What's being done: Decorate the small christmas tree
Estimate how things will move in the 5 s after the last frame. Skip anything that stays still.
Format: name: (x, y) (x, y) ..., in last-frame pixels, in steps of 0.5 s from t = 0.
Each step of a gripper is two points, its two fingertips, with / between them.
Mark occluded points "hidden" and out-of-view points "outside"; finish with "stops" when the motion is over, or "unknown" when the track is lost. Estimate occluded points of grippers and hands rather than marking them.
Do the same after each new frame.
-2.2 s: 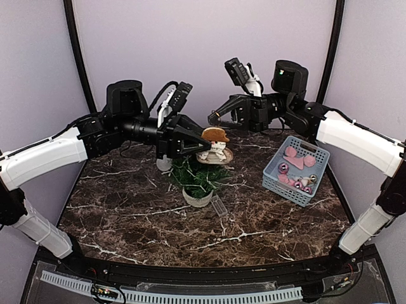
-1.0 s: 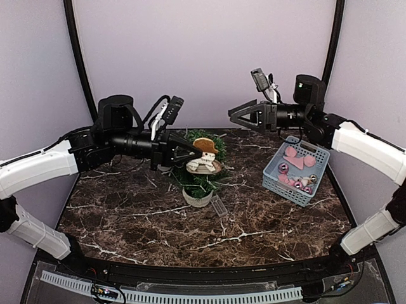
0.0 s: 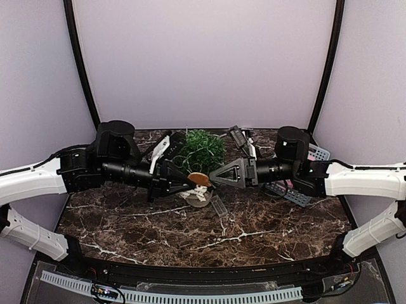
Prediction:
snowman ornament with brown hat: (197, 188) (202, 181) (204, 181) (204, 181) (207, 189) (206, 203) (201, 210) (208, 191) (225, 182) (227, 173) (225, 170)
robot's left gripper: (194, 184)/(195, 185) (203, 176)/(204, 178) (203, 177)/(203, 179) (203, 177)/(203, 179) (198, 188)/(201, 198) (178, 193)/(183, 201) (175, 186)/(180, 190) (177, 176)/(182, 179) stops
robot's right gripper: (211, 177)/(212, 177) (210, 172)/(205, 173) (213, 165)/(210, 165) (211, 161)/(211, 161) (210, 168)/(210, 168) (201, 196)/(201, 196) (198, 200)/(198, 200) (211, 168)/(211, 168) (231, 157)/(231, 157) (227, 149)/(227, 149) (223, 144)/(223, 144)

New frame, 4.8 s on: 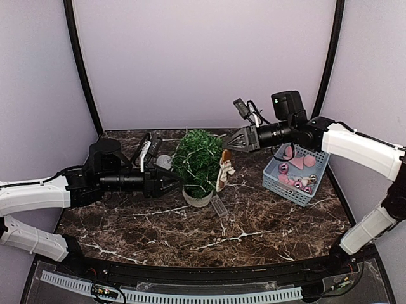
robot's left gripper: (179, 177)/(183, 181) (179, 177)/(183, 181) (179, 177)/(183, 181) (175, 157)/(185, 163) (183, 146)/(193, 153) (187, 141)/(197, 148) (191, 144)/(200, 151) (194, 145)/(203, 151) stops
robot's right gripper: (224, 146)/(224, 146) (225, 145)/(225, 145) (228, 144)/(228, 144) (227, 143)/(227, 143) (225, 147)/(225, 147) (223, 149)/(223, 149) (219, 150)/(219, 150) (217, 148)/(217, 148) (218, 150)/(219, 150) (223, 146)/(226, 146) (229, 144)/(233, 145)

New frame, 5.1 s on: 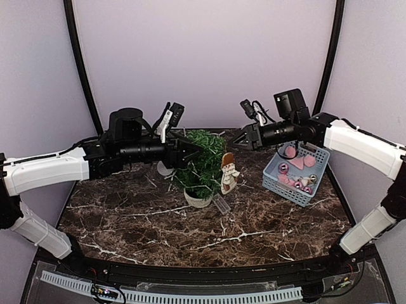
shiny pink bauble: (283, 168) (283, 168) (283, 168) (283, 168) (283, 168) (283, 168) (283, 169) (284, 169) (288, 165) (292, 136) (265, 111)
robot's left gripper: (195, 144)/(203, 150) (180, 128)/(193, 138) (155, 129)/(171, 132) (128, 142)/(145, 143) (120, 130)/(138, 135) (119, 132)/(138, 138) (119, 132)/(138, 138) (119, 131)/(138, 137) (118, 131)/(136, 137) (133, 114)/(146, 121) (183, 120)/(194, 130)
robot's right gripper: (229, 144)/(234, 145) (237, 134)/(248, 135) (257, 130)/(274, 132) (281, 142)/(299, 147) (281, 161)/(298, 164) (279, 163)/(293, 165) (277, 164)/(290, 166) (278, 164)/(290, 166) (281, 164)/(291, 165) (291, 126)/(301, 128) (248, 98)/(254, 101)

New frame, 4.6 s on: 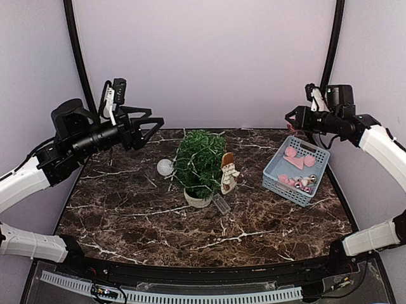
shiny pink bauble: (292, 125) (254, 105) (215, 85) (214, 81) (214, 81) (217, 95) (218, 110) (211, 112) (194, 113) (181, 116) (176, 116)
robot's left gripper: (150, 112)/(162, 120) (188, 116)/(198, 126) (195, 112)/(205, 123) (207, 104)/(214, 111) (212, 102)/(216, 107) (211, 103)/(212, 104) (198, 128)/(199, 129) (166, 133)/(177, 146) (141, 135)/(155, 141) (141, 141)/(155, 146) (139, 143)/(152, 147)
robot's right gripper: (286, 117)/(296, 120) (231, 90)/(236, 93) (208, 73)/(211, 77) (209, 68)/(212, 72) (209, 69)/(212, 73) (211, 77)/(214, 81) (212, 107)/(215, 108) (206, 104)/(212, 105) (186, 105)/(194, 105) (167, 110)/(175, 108) (166, 110)/(174, 108)

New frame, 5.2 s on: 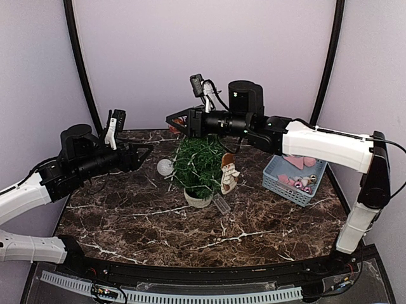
shiny pink bauble: (177, 125) (181, 121) (192, 140) (180, 125) (177, 135) (183, 137) (187, 143) (190, 146) stops
robot's left gripper: (139, 143)/(152, 147) (140, 145)/(153, 148) (154, 153)/(160, 156) (155, 155)/(162, 157) (152, 156)/(161, 158) (151, 157)/(160, 159) (156, 156)/(165, 158) (167, 147)/(176, 148) (172, 148)/(182, 148) (173, 150)/(182, 150) (174, 154)/(183, 154)
robot's right gripper: (168, 120)/(176, 117) (170, 115)/(178, 112) (182, 132)/(188, 129) (172, 120)/(180, 117) (164, 126)/(173, 121) (173, 136)/(182, 131) (178, 137)/(187, 132) (181, 140)/(190, 135) stops

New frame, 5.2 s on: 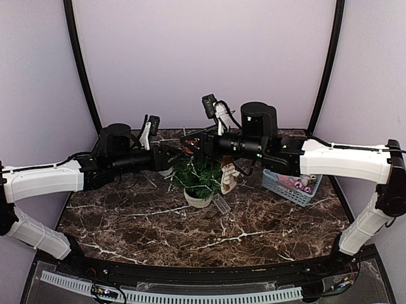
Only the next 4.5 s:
snowman ornament with brown hat: (229, 174) (229, 174) (229, 174) (229, 174) (229, 174) (229, 174) (226, 176) (222, 179) (220, 182) (220, 182)
small potted Christmas tree: (200, 168) (200, 168) (200, 168) (200, 168) (200, 168) (200, 168) (197, 169) (195, 171) stops
robot's left gripper: (174, 153)/(183, 153) (164, 143)/(172, 143) (174, 149)/(181, 149) (178, 146)/(182, 146) (181, 148)/(184, 148) (182, 144)/(183, 144) (179, 146)/(180, 146) stops

